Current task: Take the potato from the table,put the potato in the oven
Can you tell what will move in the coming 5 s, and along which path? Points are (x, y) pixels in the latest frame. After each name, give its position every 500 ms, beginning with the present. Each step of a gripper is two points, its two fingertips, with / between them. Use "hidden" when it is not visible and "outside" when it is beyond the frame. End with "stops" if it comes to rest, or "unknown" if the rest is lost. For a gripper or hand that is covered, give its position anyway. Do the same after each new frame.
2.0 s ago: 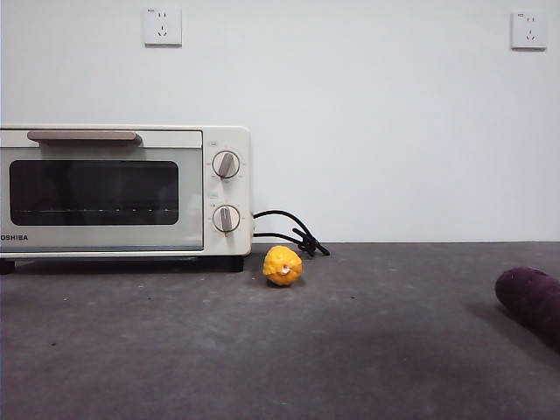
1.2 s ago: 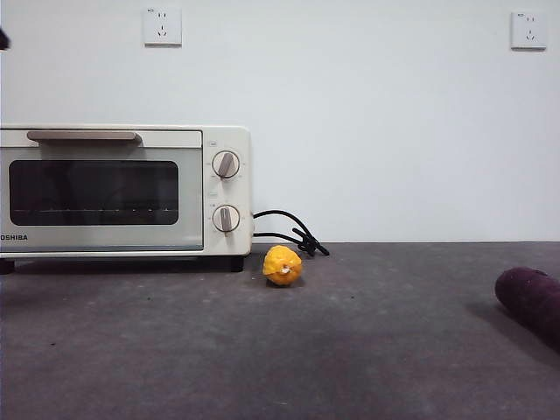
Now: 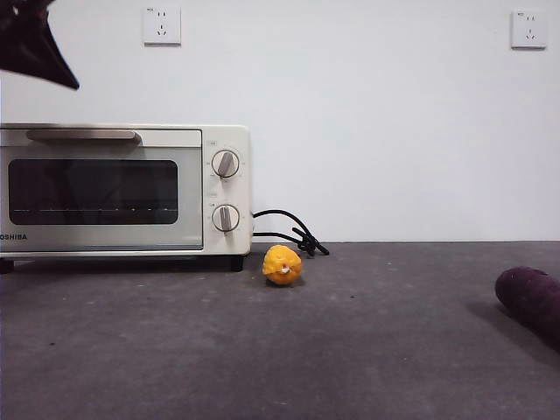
oven door with glass window: (100, 189) (100, 189) (100, 189) (100, 189) (99, 190) (97, 190) (95, 193) (92, 201) (89, 226) (86, 251) (86, 261)
left gripper: (77, 88)/(78, 86) (70, 120)/(71, 117) (61, 130)/(63, 128) (59, 130)/(61, 129) (52, 133)/(54, 130) (46, 138)/(48, 135) (46, 145)/(49, 142) (36, 167)/(40, 165) (17, 226)/(22, 224) (10, 260)/(15, 258) (23, 195)/(27, 193)

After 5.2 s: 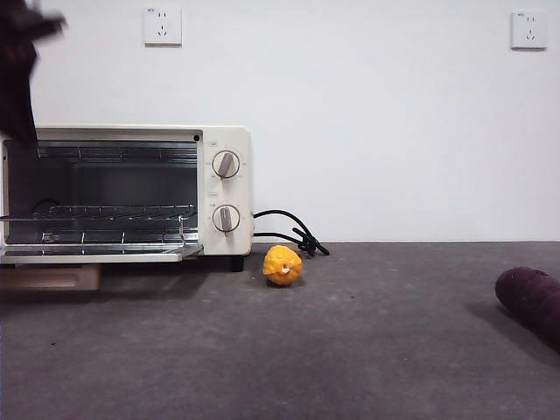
brown potato: hidden hidden hidden hidden hidden hidden hidden hidden hidden (86, 113) (128, 125)
right gripper: outside outside outside (0, 32)/(102, 114) outside outside outside outside outside (52, 132)/(118, 135) (97, 141)/(153, 146)

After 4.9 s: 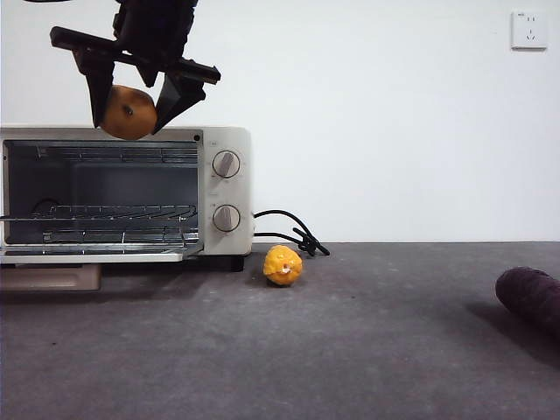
brown potato: (128, 112) (129, 158) (136, 164) (140, 180) (137, 187) (131, 194) stops
right gripper: (96, 127)/(153, 134) (99, 175)/(152, 177) (107, 180)/(158, 182) (112, 195)/(162, 194) (104, 193)/(163, 193) (90, 168)/(162, 172) (93, 122)/(161, 129) (110, 95)/(139, 100) outside outside outside

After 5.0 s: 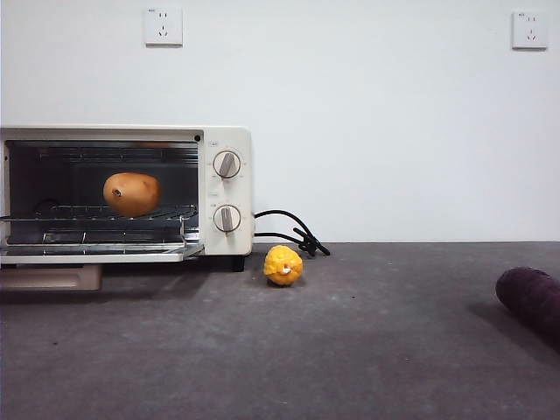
oven door with glass window: (86, 261) (86, 261) (86, 261) (88, 250) (92, 212) (95, 198) (99, 190) stops
brown potato: (131, 194) (131, 194) (131, 194) (134, 191) (140, 182) (144, 181) (148, 186) stops
right gripper: outside (445, 17)/(455, 29) (466, 46)/(478, 58) (466, 47)/(478, 58) (464, 44)/(475, 55) (456, 42)/(466, 53) (450, 55)/(461, 66) (455, 66)/(467, 77) (470, 81)/(483, 91) stops

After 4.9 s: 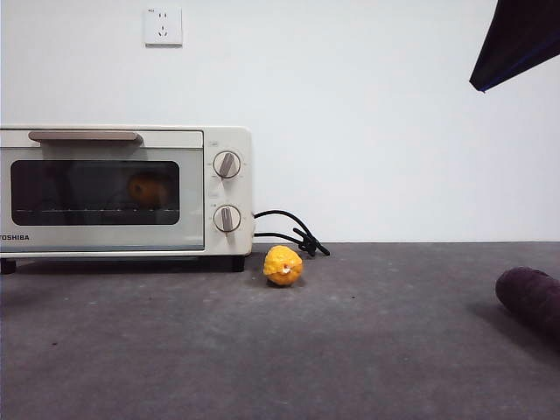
right gripper: (470, 81)/(483, 92) (470, 81)/(483, 92) (470, 81)/(483, 92) (471, 82)/(483, 92) (479, 73)/(491, 84) outside outside outside outside outside outside

